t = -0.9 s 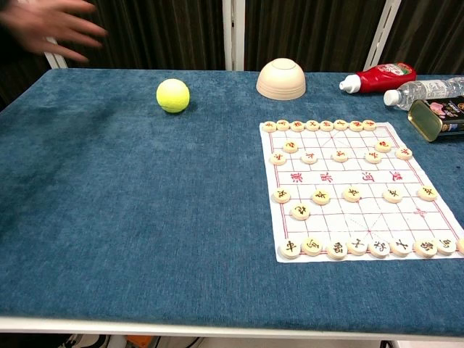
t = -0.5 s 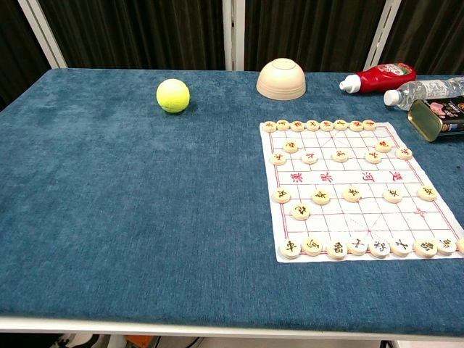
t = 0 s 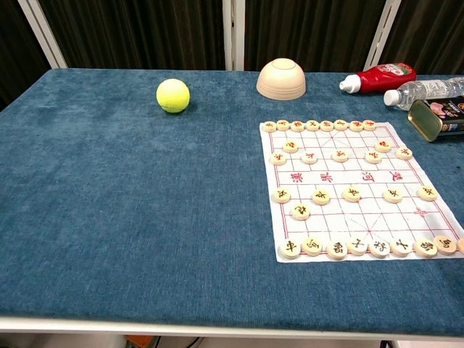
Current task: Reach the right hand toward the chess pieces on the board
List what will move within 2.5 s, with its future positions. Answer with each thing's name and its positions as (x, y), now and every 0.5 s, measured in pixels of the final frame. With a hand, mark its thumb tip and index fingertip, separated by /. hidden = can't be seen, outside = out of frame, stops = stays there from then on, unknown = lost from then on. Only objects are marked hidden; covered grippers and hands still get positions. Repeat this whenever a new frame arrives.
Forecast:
round wooden chess piece with black horse character: (445, 245) (445, 245) (445, 245) (444, 243) (432, 222) (410, 210)
right robot hand: outside (456, 256)/(425, 212) (451, 256)/(427, 223) (447, 254)/(430, 232) (434, 233)/(419, 214) (413, 221)/(398, 203)

